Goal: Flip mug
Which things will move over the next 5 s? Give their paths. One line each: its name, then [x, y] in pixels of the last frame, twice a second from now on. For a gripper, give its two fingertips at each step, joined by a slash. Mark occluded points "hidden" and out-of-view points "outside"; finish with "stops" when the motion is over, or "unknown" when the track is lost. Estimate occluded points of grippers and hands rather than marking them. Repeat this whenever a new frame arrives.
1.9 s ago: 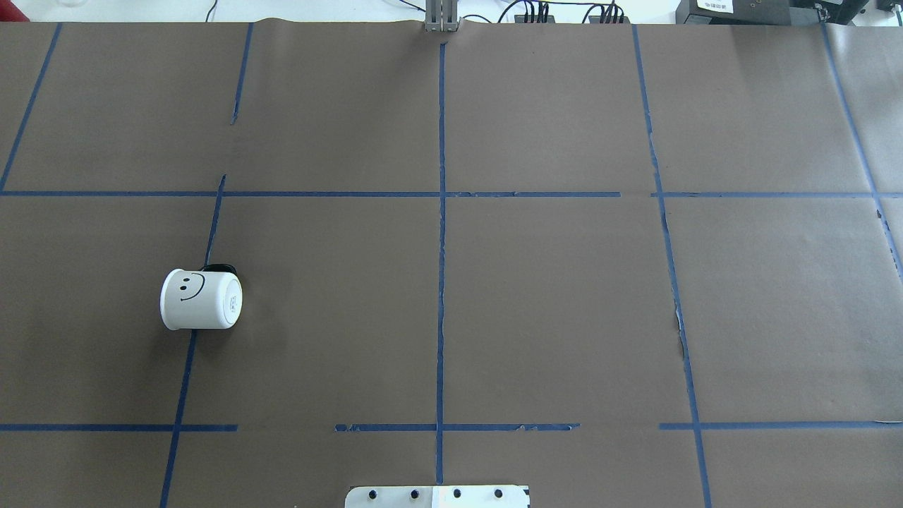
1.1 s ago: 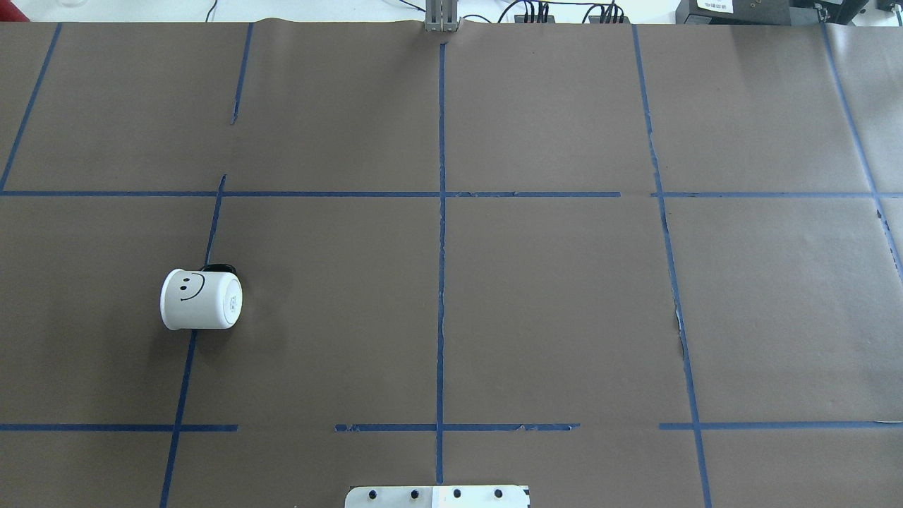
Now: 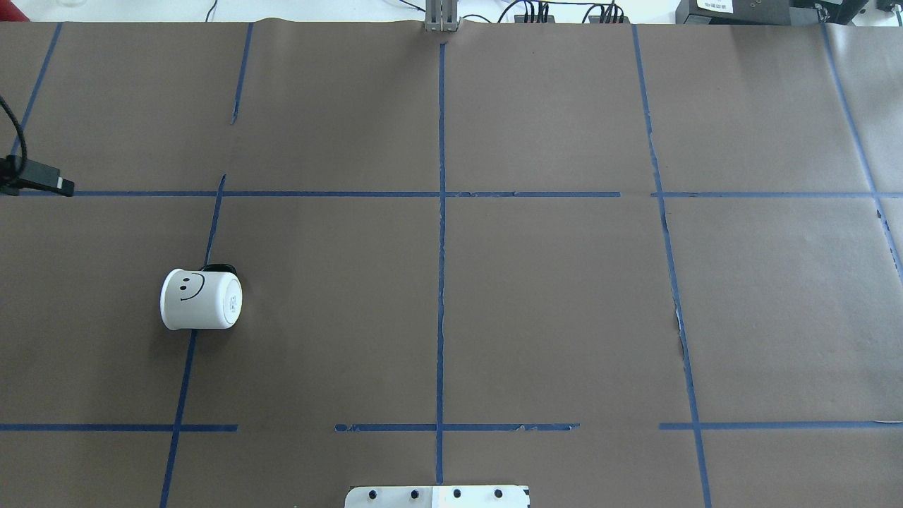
white smiley mug with black handle: [202, 298] [202, 298] [202, 298] [202, 298] [202, 298] [203, 299] [213, 307] [272, 277] [351, 230] [420, 211] [434, 233]
robot's left gripper: [46, 210]/[96, 208] [83, 280]/[124, 270] [118, 282]/[152, 269] [151, 275]/[176, 259] [171, 284]/[193, 269] [186, 286]/[205, 272] [217, 309]/[223, 305] [279, 271]/[280, 270] [366, 213]/[368, 211] [445, 189]/[447, 187] [472, 211]/[474, 210]

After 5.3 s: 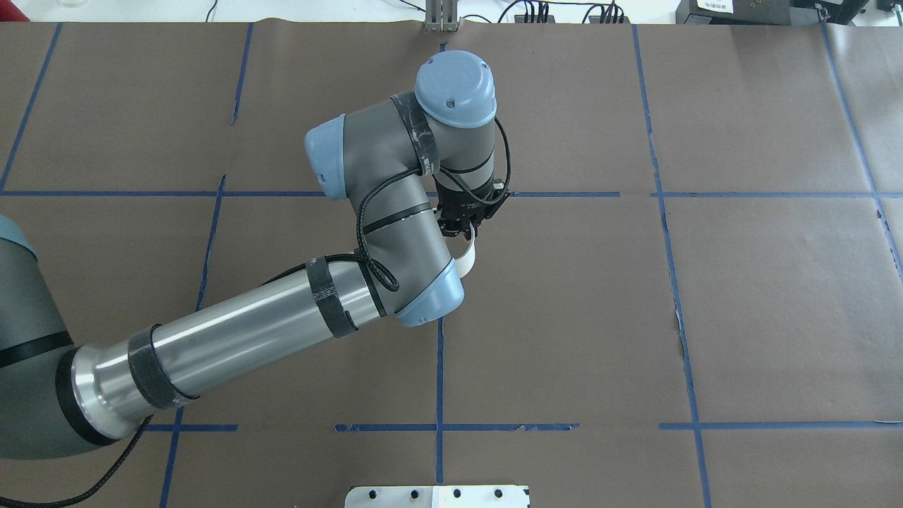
white smiley mug with black handle: [443, 246] [438, 262] stops
robot's left gripper: [468, 235]/[471, 234] [460, 257]/[463, 256] [447, 264]/[474, 253] [426, 260]/[480, 238] [283, 217]/[342, 212] [43, 158]/[100, 177] outside outside stops

